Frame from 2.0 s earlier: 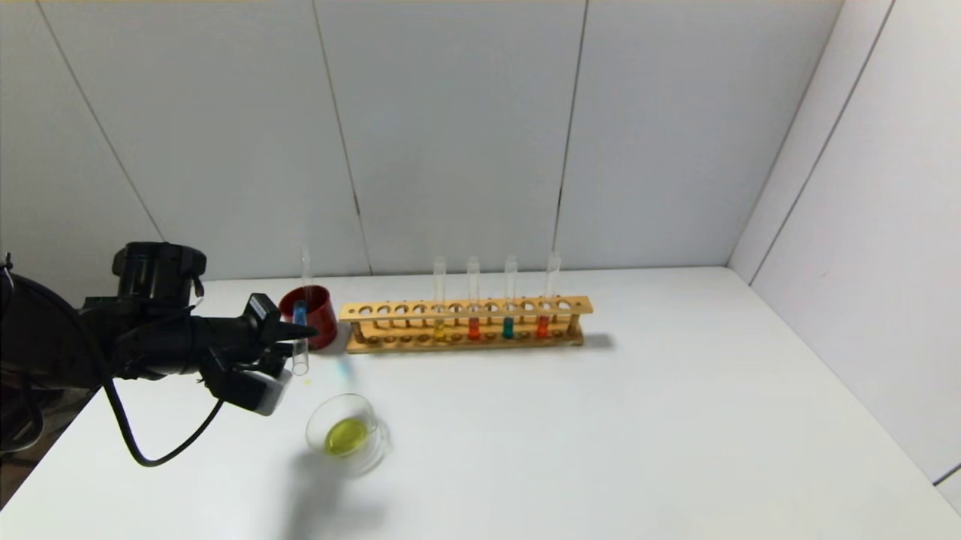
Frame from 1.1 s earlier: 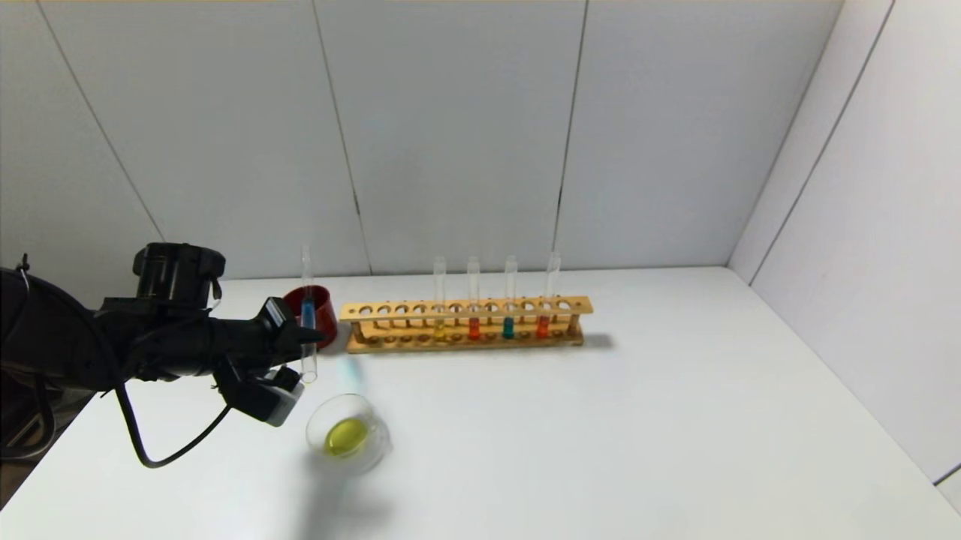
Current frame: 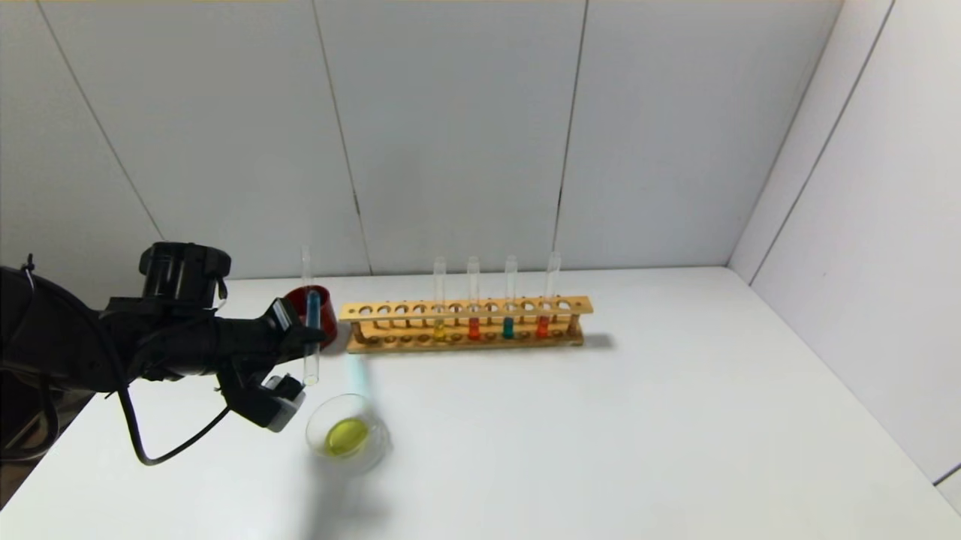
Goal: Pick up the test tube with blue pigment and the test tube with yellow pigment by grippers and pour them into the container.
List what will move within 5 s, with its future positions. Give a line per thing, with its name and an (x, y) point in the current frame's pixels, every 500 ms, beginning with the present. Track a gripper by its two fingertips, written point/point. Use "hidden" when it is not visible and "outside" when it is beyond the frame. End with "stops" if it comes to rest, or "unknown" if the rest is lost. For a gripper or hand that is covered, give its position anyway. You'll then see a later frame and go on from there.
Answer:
test tube with blue pigment: (312, 337) (312, 337) (312, 337) (314, 338) (315, 339) (318, 339) (320, 340) (321, 339) (321, 333) (325, 312) (326, 303)
robot's left gripper: (324, 336)/(319, 343) (326, 335)/(320, 342) (323, 335)/(316, 342) (326, 338)/(319, 345) (327, 338)/(320, 345) (329, 340)/(322, 346) (333, 339)/(326, 345) (333, 336)/(326, 342) (332, 331)/(325, 336) (337, 316)/(329, 321) (337, 304)/(329, 308)

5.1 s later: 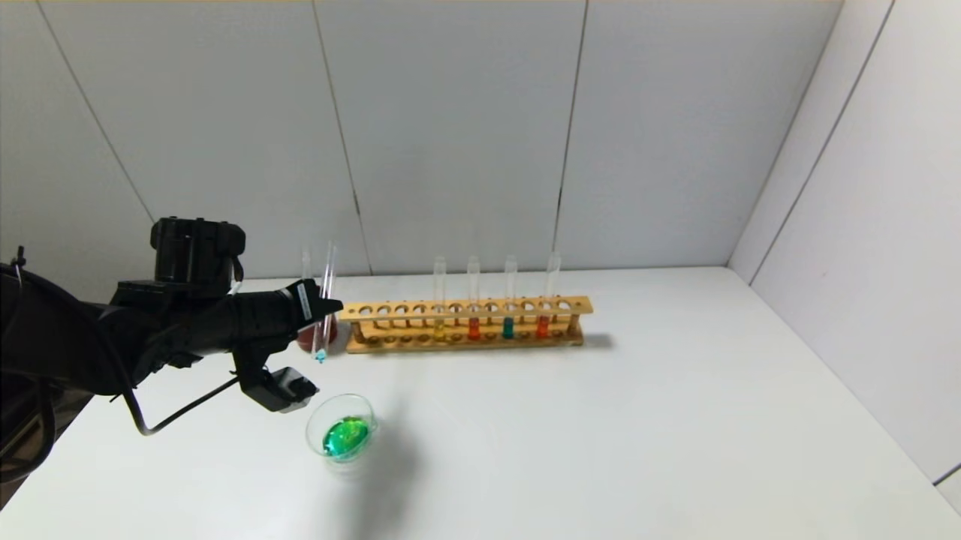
test tube with blue pigment: (326, 301) (325, 296) (324, 290) (319, 302) (309, 313) (303, 318) (321, 308) (297, 289) (281, 263) (273, 256) (270, 263)
robot's left gripper: (337, 303)/(330, 306) (337, 296)/(328, 299) (335, 292)/(327, 295) (332, 298)/(323, 301) (323, 311)/(316, 319) (320, 310)/(319, 321) (342, 286)/(349, 295) (294, 270)/(303, 276) (277, 243)/(286, 245) (270, 232)/(278, 232) (270, 245)/(278, 245)

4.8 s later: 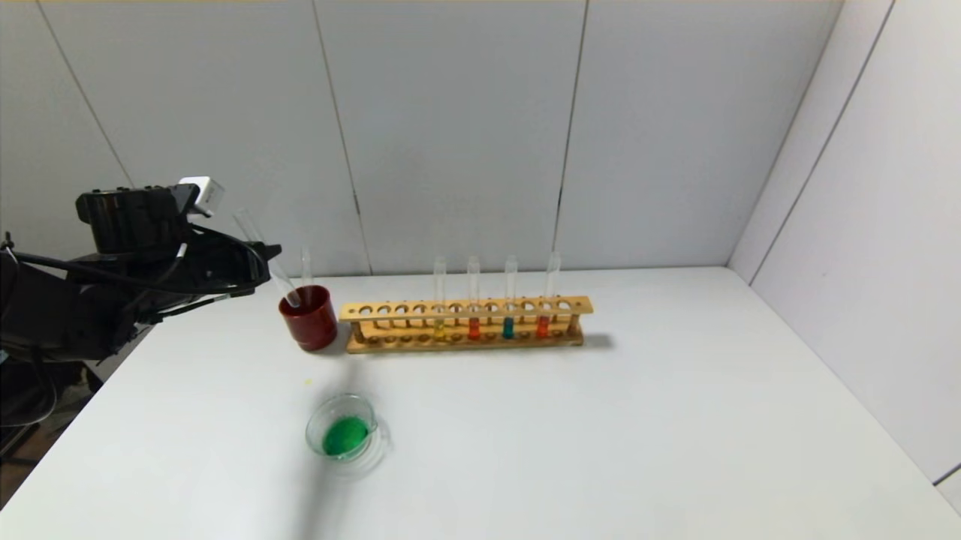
test tube with blue pigment: (267, 260) (274, 268) (280, 276) (282, 290) (282, 301) stops
robot's left gripper: (267, 244)/(275, 244) (270, 251)/(279, 251) (273, 256)/(282, 256) (274, 260)/(287, 261) (260, 254)/(307, 257) (239, 217)/(296, 223) (123, 164)/(212, 173) outside/(42, 283) outside outside outside

